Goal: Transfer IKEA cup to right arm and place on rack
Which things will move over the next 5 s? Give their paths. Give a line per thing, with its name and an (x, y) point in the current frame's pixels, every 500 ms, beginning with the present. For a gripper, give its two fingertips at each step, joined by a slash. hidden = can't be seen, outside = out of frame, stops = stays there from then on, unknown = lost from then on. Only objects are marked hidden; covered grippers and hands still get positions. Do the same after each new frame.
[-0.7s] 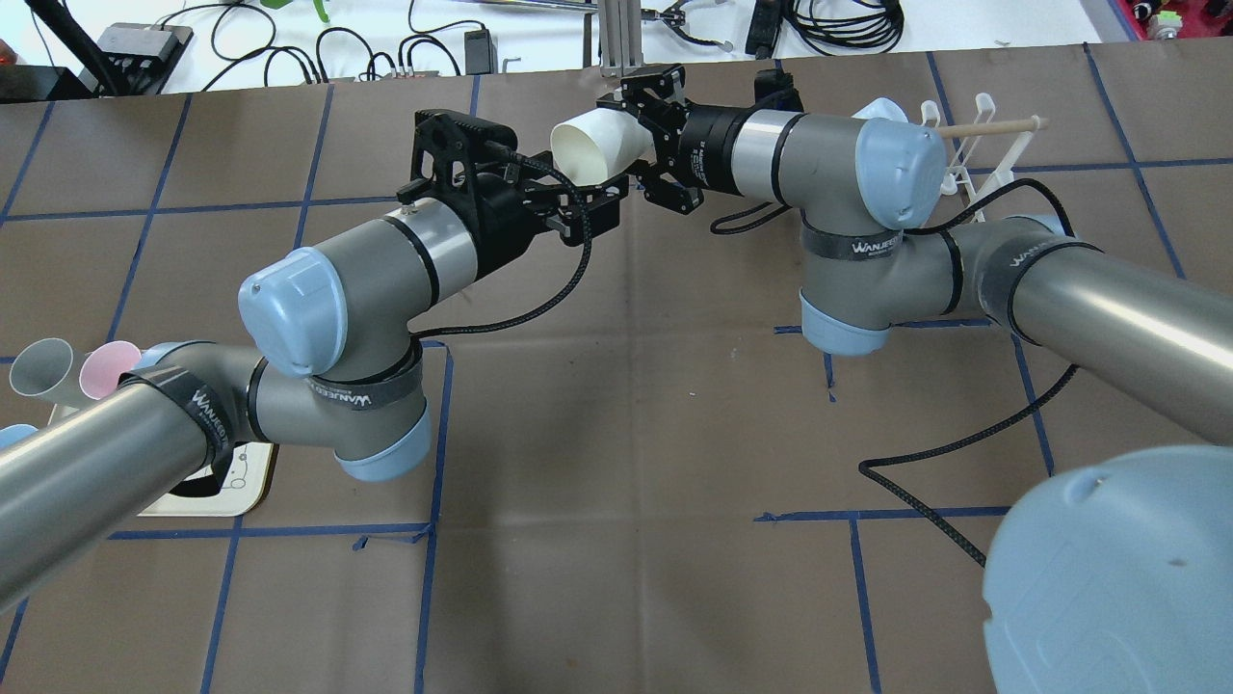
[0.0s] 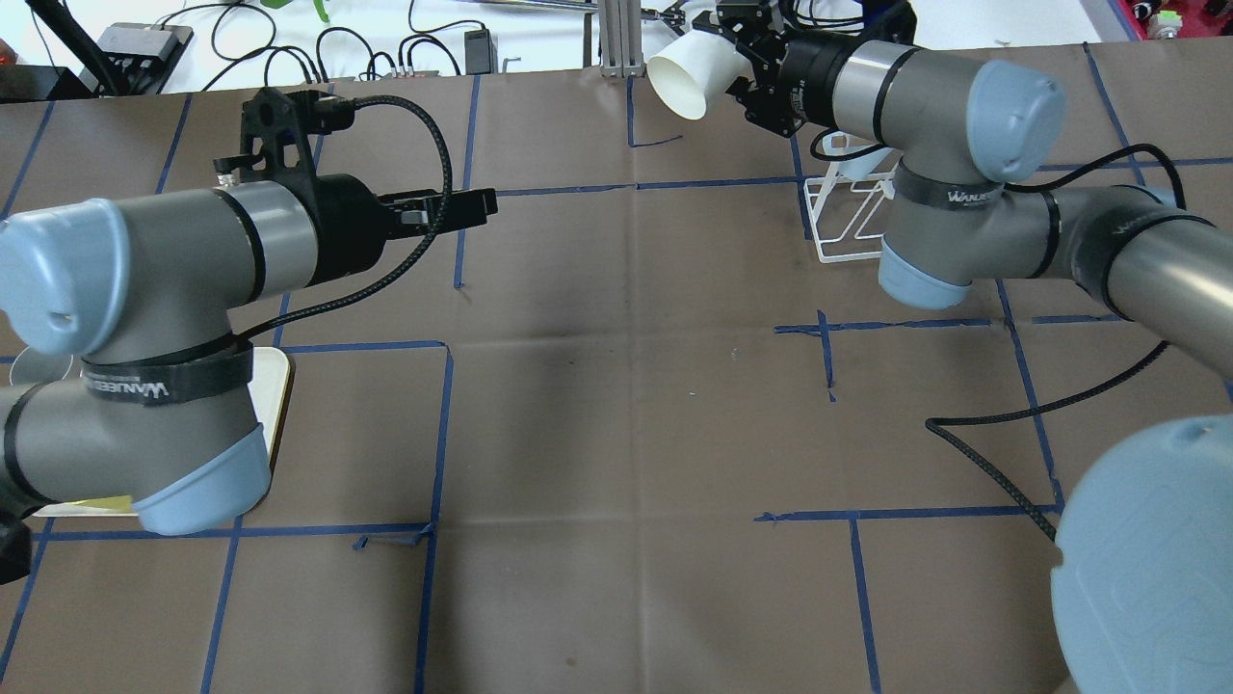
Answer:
white cup: (697, 73) (812, 43) (894, 21) hidden (1052, 15) (1042, 31) (1036, 38) (1026, 48) (1015, 61) (1003, 77) (991, 98)
robot's left gripper: (421, 204)/(493, 200) (345, 224)/(425, 203) (307, 216)/(404, 206) (313, 206)/(412, 208) (265, 209)/(362, 206) (283, 200)/(381, 196) (298, 203)/(396, 200) (296, 218)/(392, 216) stops
robot's right gripper: (701, 23)/(716, 77) outside/(833, 36) outside outside (1016, 10)/(1077, 7) (1005, 29)/(1064, 25) (1001, 33)/(1058, 30) (992, 41)/(1048, 37) (983, 50)/(1038, 47) (974, 66)/(1027, 64) (969, 65)/(1043, 61)

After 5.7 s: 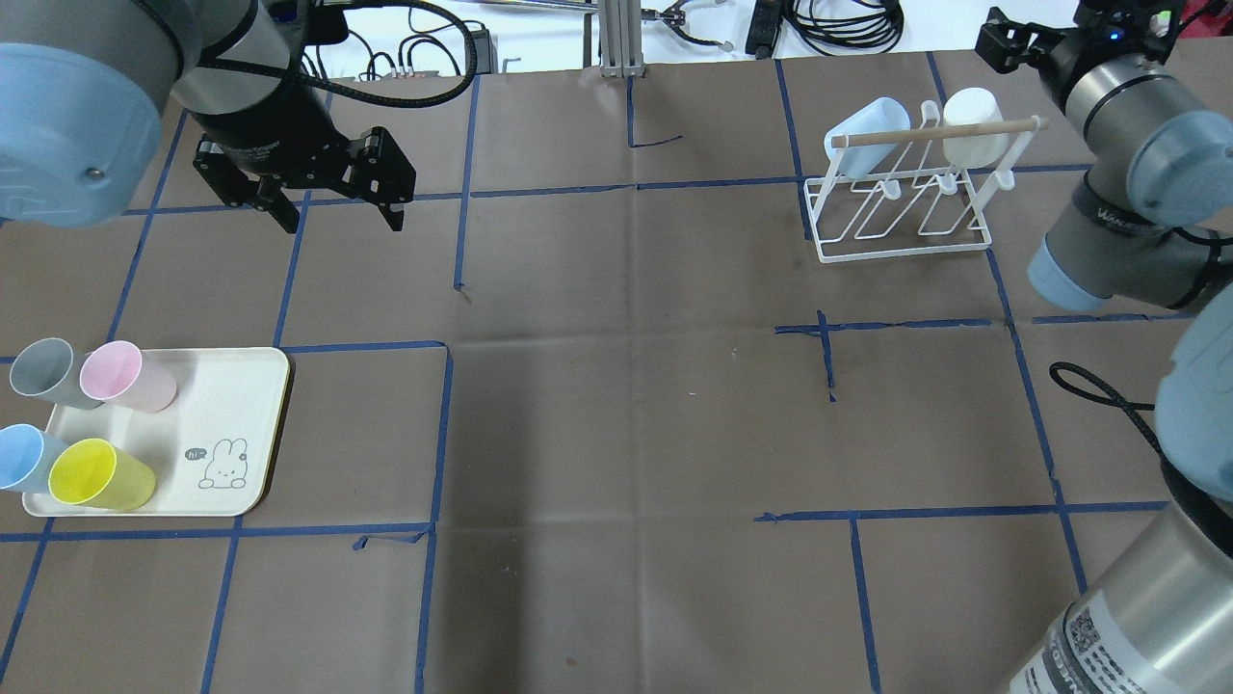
robot's right gripper: (996, 15)/(1077, 10) outside (1012, 16)/(1097, 19) (989, 52)/(1073, 61) (890, 128)/(975, 133) (815, 209)/(901, 209) (806, 267)/(905, 260) (796, 280)/(895, 272) (820, 283)/(919, 278) (822, 275)/(922, 270) (823, 273)/(923, 269)

